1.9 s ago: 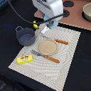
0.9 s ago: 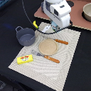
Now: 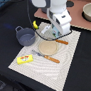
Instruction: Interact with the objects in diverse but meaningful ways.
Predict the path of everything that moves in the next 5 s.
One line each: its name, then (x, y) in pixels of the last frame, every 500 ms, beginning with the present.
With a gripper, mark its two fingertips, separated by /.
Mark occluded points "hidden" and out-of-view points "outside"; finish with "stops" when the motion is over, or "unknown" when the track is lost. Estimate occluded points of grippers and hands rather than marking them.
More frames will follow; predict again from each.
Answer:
gripper: (60, 34)/(54, 27) (66, 25)/(59, 18) (67, 22)/(60, 15) (60, 23)/(56, 15) (51, 21)/(48, 13) (51, 22)/(47, 14) (50, 25)/(47, 18) (49, 29)/(46, 21) (48, 32)/(45, 24) (48, 31)/(45, 26) (48, 30)/(46, 28)

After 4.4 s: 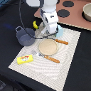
white toy fish: (46, 29) (46, 30) (45, 24) (45, 18) (44, 15) (38, 19) (33, 23) (28, 27) (25, 33) (28, 38) (29, 38)
gripper: (49, 32)/(45, 25) (48, 30)/(46, 28) (50, 27)/(48, 25) (51, 15)/(48, 14) (46, 13)/(43, 12) (41, 18)/(37, 17) (38, 20)/(34, 19) (30, 26)/(27, 24) (28, 28)/(24, 26) (31, 29)/(22, 24) (30, 29)/(22, 22)

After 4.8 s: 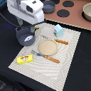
gripper: (32, 28)/(22, 23) (26, 31)/(22, 23) (20, 37)/(18, 27) (12, 40)/(19, 31) (10, 40)/(21, 32) (11, 41)/(21, 33) (12, 43)/(22, 35) (13, 45)/(23, 37) (13, 45)/(22, 37) (14, 44)/(20, 39) (17, 42)/(18, 42)

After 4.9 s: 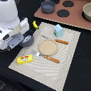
white toy fish: (27, 39) (30, 36) (33, 32) hidden hidden hidden hidden hidden hidden hidden hidden
gray two-handled pot: (25, 38) (28, 34) (31, 31) (37, 20) (45, 9) (52, 5) (58, 3) (61, 2) (64, 2) (65, 4) (65, 6)
gripper: (16, 43)/(18, 41) (17, 42)/(17, 42) (22, 38)/(22, 38) (29, 24)/(29, 24) (40, 9)/(40, 9) (50, 7)/(50, 7) (57, 3)/(57, 3) (61, 2)/(61, 2) (65, 2)/(65, 2) (65, 5)/(65, 5) (66, 7)/(66, 7)

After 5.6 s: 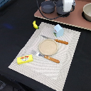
gray two-handled pot: (64, 7) (63, 8) (63, 8) (63, 8) (64, 9) (65, 9) stops
gripper: (65, 9)/(65, 9) (64, 10)/(64, 10) (64, 10)/(64, 10) (66, 10)/(66, 10) (66, 11)/(66, 11) (66, 11)/(66, 11) (66, 11)/(66, 11) (66, 12)/(65, 10) (69, 7)/(66, 1) outside outside

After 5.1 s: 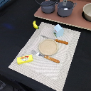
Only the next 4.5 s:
gripper: (66, 1)/outside (58, 7)/(63, 1) (51, 13)/(57, 8) (45, 19)/(51, 13) (41, 23)/(48, 18) (37, 27)/(44, 21) (36, 26)/(43, 21) (35, 26)/(43, 21) (34, 25)/(42, 20) (33, 26)/(40, 21)

